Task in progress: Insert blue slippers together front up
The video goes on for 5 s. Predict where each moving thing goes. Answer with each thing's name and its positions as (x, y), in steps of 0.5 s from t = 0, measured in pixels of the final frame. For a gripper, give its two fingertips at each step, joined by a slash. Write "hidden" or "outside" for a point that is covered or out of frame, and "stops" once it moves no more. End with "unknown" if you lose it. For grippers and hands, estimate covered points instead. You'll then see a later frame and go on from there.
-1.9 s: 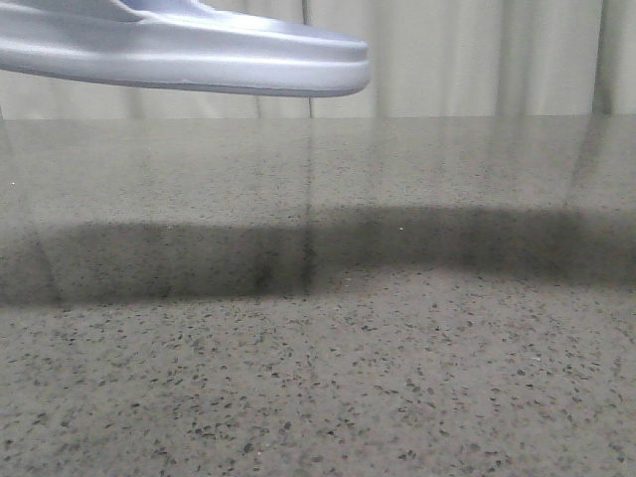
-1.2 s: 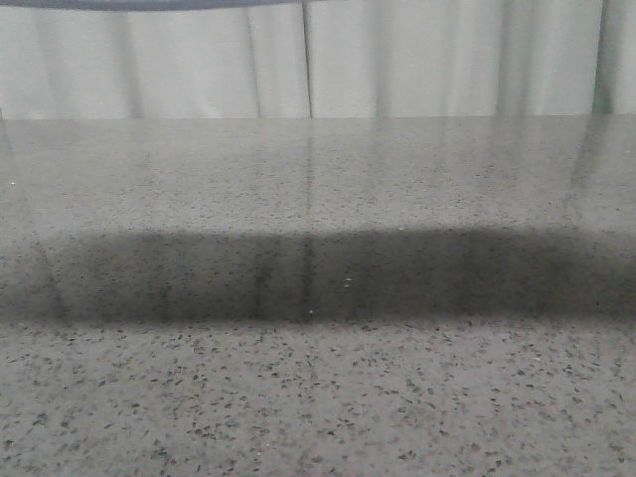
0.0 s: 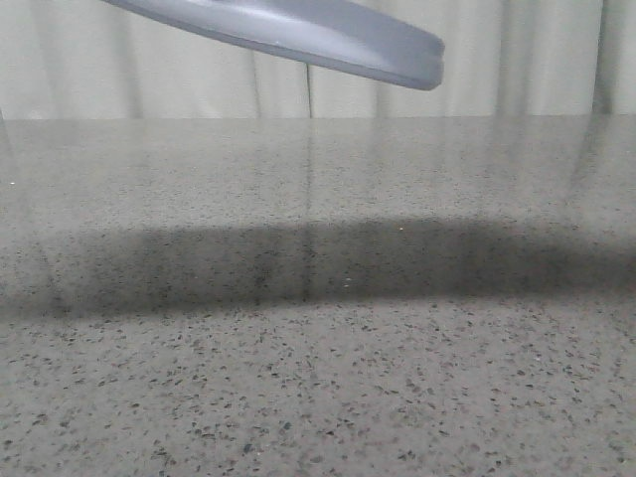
light blue slipper: (283, 30) (279, 32) (268, 35) (246, 37) (222, 44) (205, 73) (198, 115) (221, 153) (246, 180) (249, 195) (250, 205)
light blue slipper: hidden hidden hidden hidden (396, 4) (386, 31) (391, 80) (386, 109) (403, 133) (405, 152) (398, 153)
black gripper: outside outside outside outside outside outside (48, 28)/(34, 62) (91, 91)/(76, 120) (120, 126)/(101, 162) (119, 123)/(94, 175) (70, 125)/(47, 188)

